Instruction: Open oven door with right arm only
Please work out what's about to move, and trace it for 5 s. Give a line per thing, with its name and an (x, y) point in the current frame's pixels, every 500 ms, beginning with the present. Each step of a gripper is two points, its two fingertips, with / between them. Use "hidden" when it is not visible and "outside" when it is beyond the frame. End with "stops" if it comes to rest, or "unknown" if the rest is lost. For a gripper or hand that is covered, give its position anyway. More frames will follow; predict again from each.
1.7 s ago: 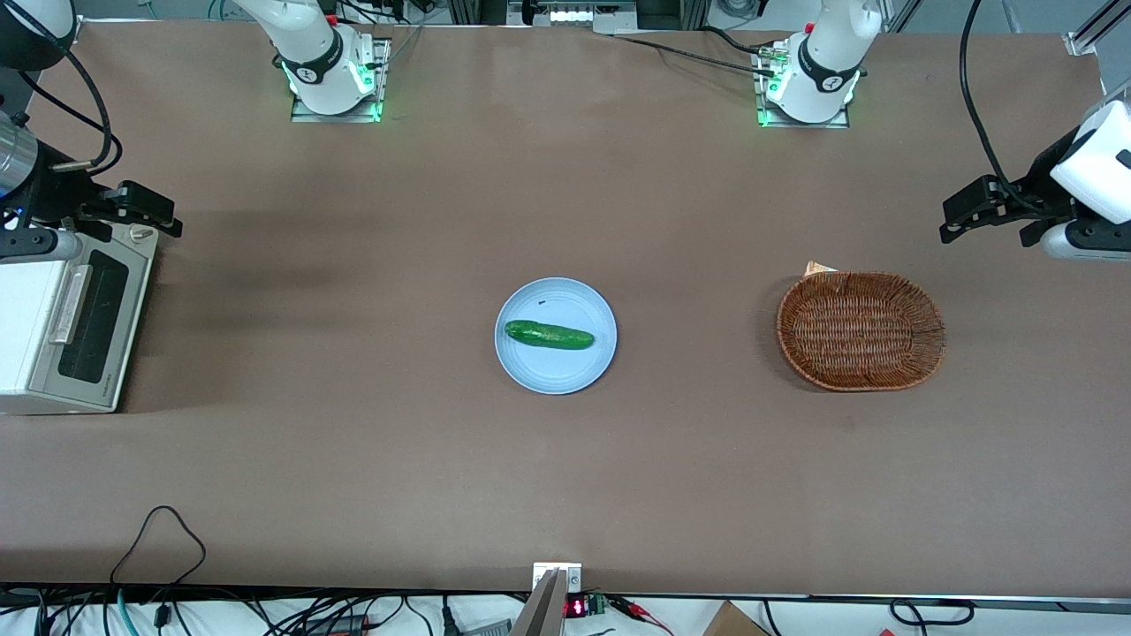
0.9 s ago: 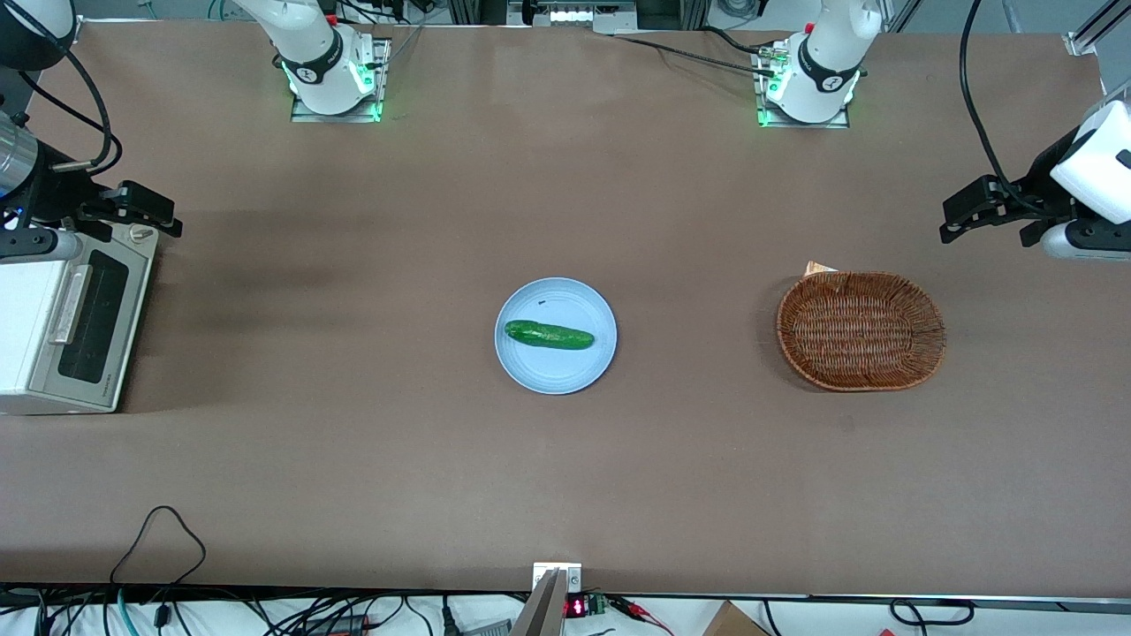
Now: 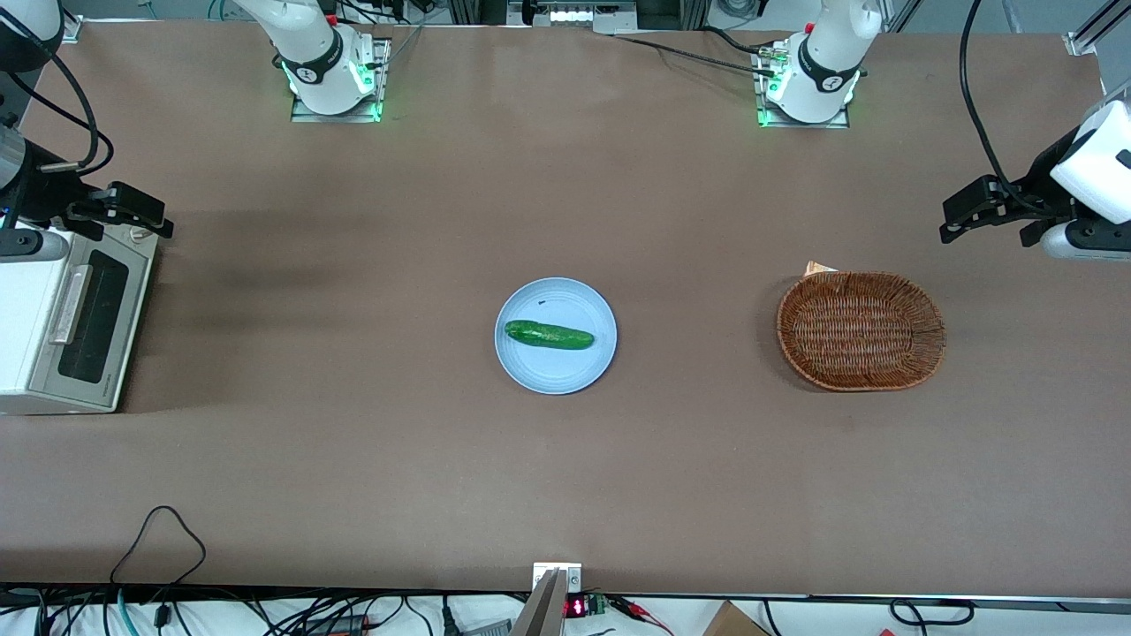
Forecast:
gripper: (102, 235)/(165, 231) (103, 235)/(167, 231) (115, 236)/(165, 233) (147, 232)/(151, 232) (124, 216)/(127, 216) (100, 262)/(104, 262) (69, 304)/(73, 304) (78, 312)/(82, 312) (63, 313)/(64, 313) stops

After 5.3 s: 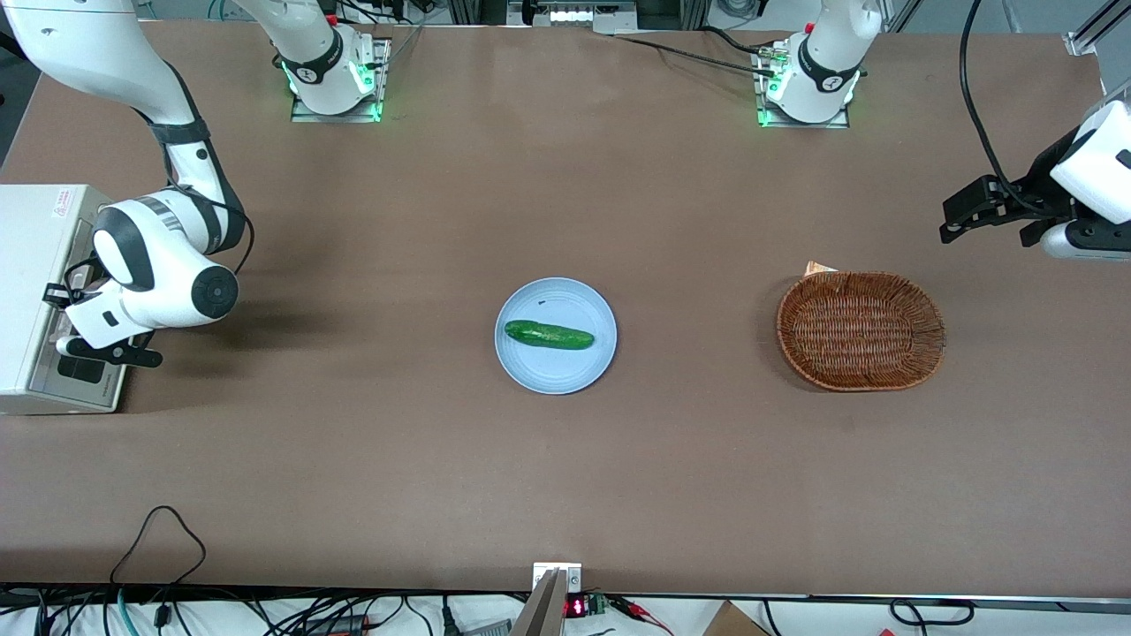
toaster oven door: (92, 318) (103, 318) (114, 318) (128, 319) (145, 323) (154, 326) (162, 329) (168, 331) stops
gripper: (64, 310)/(65, 310) (71, 311)/(72, 311) (102, 315)/(103, 315) (138, 321)/(139, 322) (171, 328)/(171, 328) (183, 332)/(184, 332) (202, 337)/(203, 337) (211, 339)/(212, 339) (228, 333)/(229, 333) (242, 327)/(263, 330) (220, 298)/(278, 309)

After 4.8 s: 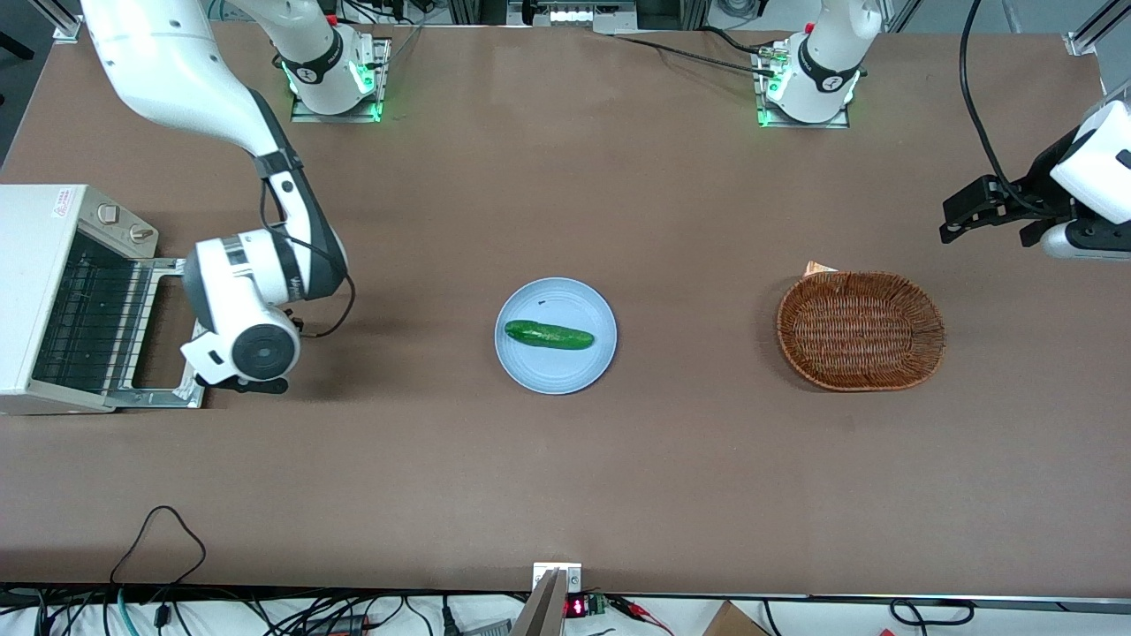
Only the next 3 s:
gripper: (223, 310)/(275, 320) (206, 270)/(267, 284) (129, 255)/(191, 268) (128, 262)/(188, 274) (144, 236)/(205, 238) stops

